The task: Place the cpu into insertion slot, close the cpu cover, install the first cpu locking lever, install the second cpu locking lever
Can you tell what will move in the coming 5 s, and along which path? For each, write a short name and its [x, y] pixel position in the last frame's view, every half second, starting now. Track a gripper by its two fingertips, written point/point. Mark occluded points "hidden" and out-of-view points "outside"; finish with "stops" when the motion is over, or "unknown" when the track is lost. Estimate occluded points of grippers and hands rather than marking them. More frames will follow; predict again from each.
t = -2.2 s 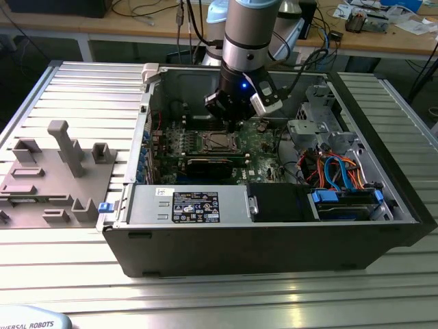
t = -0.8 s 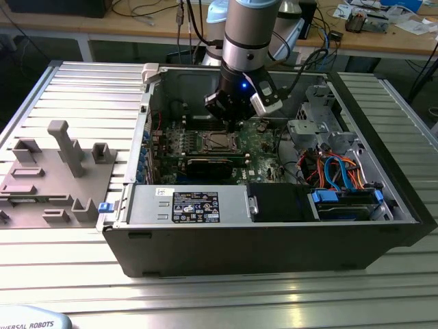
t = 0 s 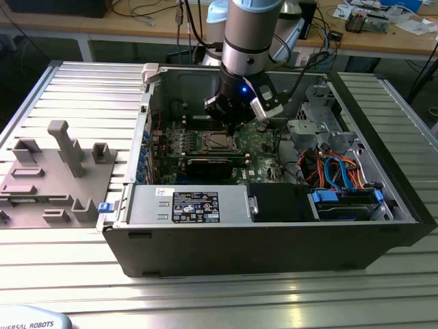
gripper: [230, 135]/[230, 135] [230, 136]/[229, 136] [229, 137]/[229, 137] [229, 138]/[229, 138] [229, 139]/[229, 139] [229, 140]/[229, 140] [229, 140]/[228, 140] [228, 141]/[228, 141] [225, 141]/[225, 141] [219, 143]/[218, 143] [215, 143]/[215, 143]

